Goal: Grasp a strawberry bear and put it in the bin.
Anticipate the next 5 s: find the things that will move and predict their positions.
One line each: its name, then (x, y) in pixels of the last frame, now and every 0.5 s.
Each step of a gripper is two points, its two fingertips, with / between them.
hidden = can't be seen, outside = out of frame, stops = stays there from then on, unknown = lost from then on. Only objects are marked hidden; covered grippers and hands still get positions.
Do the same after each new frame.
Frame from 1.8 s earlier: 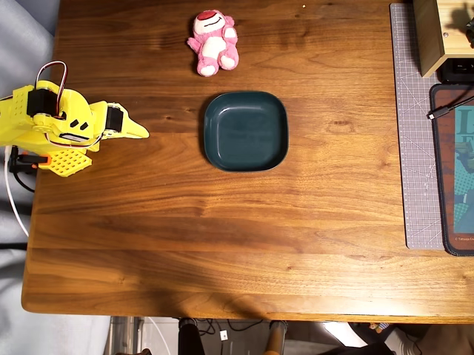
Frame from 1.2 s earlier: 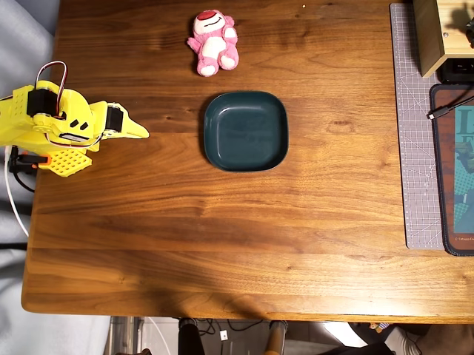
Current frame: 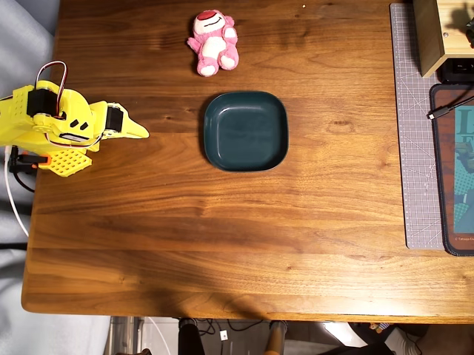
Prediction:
yellow robot gripper: (148, 135)/(144, 136) (159, 96)/(148, 107) (181, 70)/(157, 86) (202, 59)/(166, 74) (204, 48)/(167, 64) (216, 47)/(178, 63) (227, 45)/(190, 63) (229, 37)/(193, 56) (238, 45)/(199, 61) (228, 49)/(198, 61) (217, 54)/(198, 60)

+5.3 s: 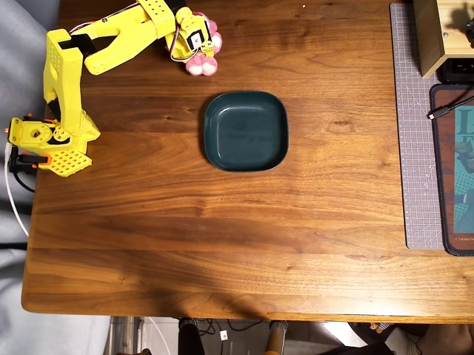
pink plush strawberry bear: (201, 44) (208, 59) (214, 74) (220, 89) (237, 83) (248, 89) (247, 101) (245, 126) (244, 143) stops
yellow robot gripper: (211, 56)/(198, 59) (216, 74)/(202, 76) (220, 93)/(207, 94) (224, 111)/(212, 111) (243, 106)/(230, 107) (255, 112)/(242, 112) (254, 123)/(242, 123) (258, 127)/(238, 125) (240, 128)/(219, 126) (187, 128)/(176, 128) (145, 130)/(142, 132)

